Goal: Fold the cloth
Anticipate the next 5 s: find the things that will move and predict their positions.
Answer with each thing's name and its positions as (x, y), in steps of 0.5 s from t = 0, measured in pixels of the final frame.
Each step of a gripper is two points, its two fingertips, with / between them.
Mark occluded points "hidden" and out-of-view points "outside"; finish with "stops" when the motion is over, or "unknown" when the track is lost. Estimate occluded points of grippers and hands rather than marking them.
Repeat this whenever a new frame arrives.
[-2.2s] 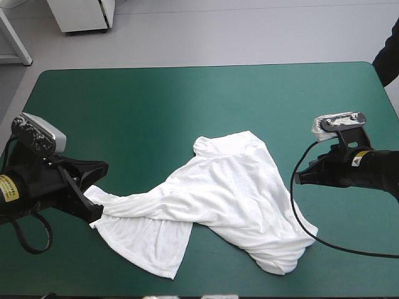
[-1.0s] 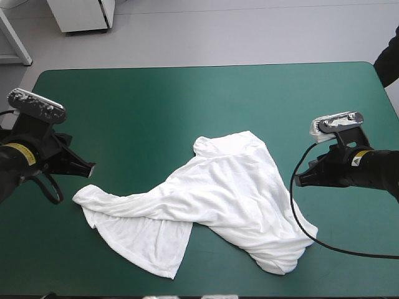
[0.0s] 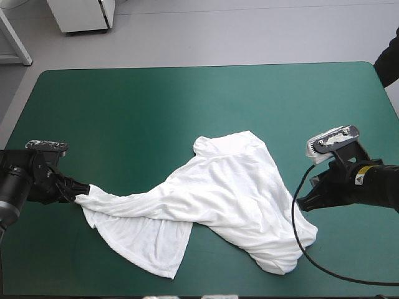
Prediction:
white T-shirt: (215, 202) (215, 202) (215, 202) (215, 202) (212, 195) (207, 184) (201, 173) (203, 182) (205, 193) (207, 195) (206, 190)
left gripper: (80, 189)/(74, 199) (84, 189)/(79, 196) (86, 190)/(82, 194) (85, 190)/(83, 193) (85, 175)/(84, 177) (86, 151)/(86, 154) (87, 127)/(87, 130) (63, 118)/(64, 123) (35, 112)/(37, 117) (70, 128)/(71, 133) (115, 134)/(115, 136)
right gripper: (312, 181)/(310, 196) (317, 179)/(314, 196) (314, 193)/(313, 211) (306, 217)/(308, 233) (304, 198)/(307, 210) (306, 155)/(307, 163) (307, 113)/(307, 117) (342, 105)/(341, 109) (380, 102)/(380, 107) (334, 120)/(334, 125) (285, 127)/(285, 131)

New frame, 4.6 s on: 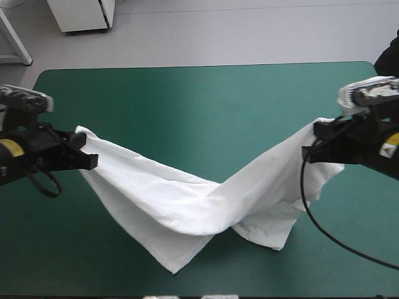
white T-shirt: (207, 194) (206, 189) (207, 188) (208, 186) (208, 186) (208, 186) (208, 186) (209, 185) (210, 184) (215, 181) (219, 178)
left gripper: (84, 135)/(85, 138) (125, 133)/(124, 136) (129, 136)/(124, 144) (120, 121)/(114, 136) (137, 187)/(142, 201) (153, 241)/(165, 255) (159, 244)/(172, 261) (167, 241)/(174, 250) (172, 237)/(174, 240) (166, 228)/(168, 230) (159, 218)/(161, 221)
right gripper: (315, 126)/(315, 131) (276, 128)/(276, 131) (268, 115)/(271, 128) (303, 96)/(309, 114) (315, 109)/(321, 129) (324, 119)/(330, 141) (322, 118)/(328, 141) (306, 121)/(312, 141) (293, 123)/(299, 139) (293, 119)/(297, 130) (292, 115)/(294, 121)

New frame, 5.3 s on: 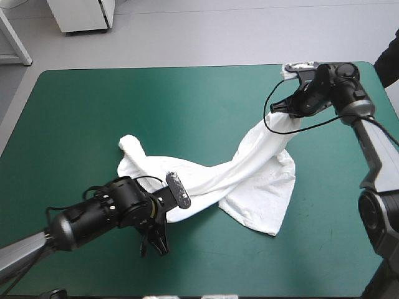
white T-shirt: (222, 176) (224, 198) (226, 219) (228, 239) (231, 215) (216, 200) (214, 198) (214, 199) stops
left gripper: (155, 213)/(157, 216) (120, 188)/(122, 193) (85, 162)/(88, 170) (51, 137)/(55, 147) (111, 136)/(114, 143) (120, 126)/(120, 129) (124, 117)/(124, 120) (120, 112)/(118, 120) (116, 108)/(112, 120) (91, 108)/(105, 120) (79, 112)/(107, 123)
right gripper: (291, 113)/(292, 116) outside outside outside (348, 112)/(346, 118) (300, 106)/(299, 110) (288, 101)/(288, 105) (286, 93)/(289, 104) (284, 86)/(289, 102) (302, 134)/(309, 154) (313, 178)/(319, 197)

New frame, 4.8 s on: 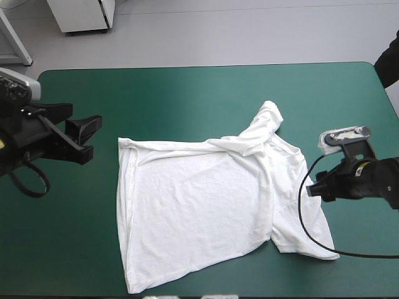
white T-shirt: (214, 201) (214, 201) (217, 198) (237, 185) (269, 170) (279, 163) stops
left gripper: (72, 109)/(101, 120) (88, 114)/(115, 127) (101, 119)/(126, 133) (106, 119)/(130, 133) (112, 113)/(136, 126) (116, 109)/(138, 121) (100, 118)/(124, 131) (102, 121)/(122, 132) (140, 123)/(156, 127) (166, 140)/(181, 141) (173, 150)/(185, 152)
right gripper: (318, 177)/(325, 199) (307, 180)/(312, 195) (308, 180)/(310, 189) (343, 160)/(344, 163) (366, 117)/(368, 120) (366, 106)/(369, 111) (371, 85)/(372, 97) (333, 104)/(337, 121) (307, 150)/(316, 172) (295, 174)/(309, 196) (284, 192)/(300, 209)

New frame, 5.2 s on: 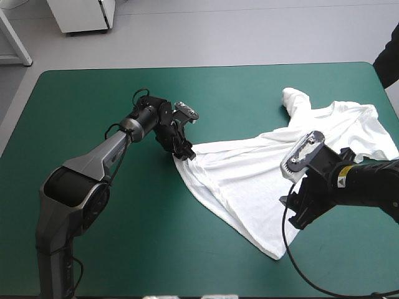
white T-shirt: (279, 163) (279, 163) (279, 163) (280, 162) (277, 153) (259, 145) (238, 131) (218, 117) (208, 102) (218, 76) (217, 41)
left gripper: (175, 151)/(185, 153) (180, 151)/(183, 152) (180, 151)/(183, 152) (180, 150)/(182, 152) (169, 129)/(171, 131) (154, 111)/(156, 113) outside outside outside outside outside
right gripper: (281, 199)/(297, 214) (287, 249)/(305, 253) (266, 253)/(283, 264) (273, 244)/(276, 246) (277, 214)/(279, 217) (286, 174)/(288, 177) (328, 121)/(329, 124) (369, 68)/(371, 72) (388, 32)/(391, 39) outside outside

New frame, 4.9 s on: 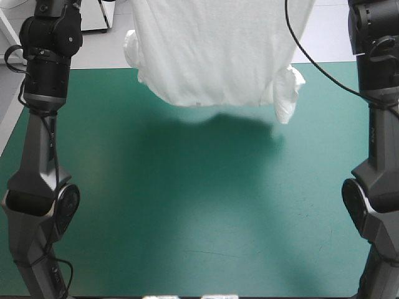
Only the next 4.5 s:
white T-shirt: (217, 37) (216, 54) (216, 73) (216, 108) (211, 156) (211, 168) (211, 173) stops
left gripper: outside outside (144, 56)/(145, 58) (134, 141)/(135, 143) (119, 226)/(120, 228) (120, 240)/(119, 249) (125, 241)/(120, 260) (119, 169)/(129, 178) (139, 132)/(138, 149) (149, 132)/(146, 148)
right gripper: outside outside (284, 78)/(285, 80) (288, 151)/(289, 154) (292, 229)/(294, 232) (290, 239)/(295, 246) (285, 236)/(295, 248) (287, 164)/(294, 185) (286, 131)/(292, 149) (279, 124)/(284, 142)

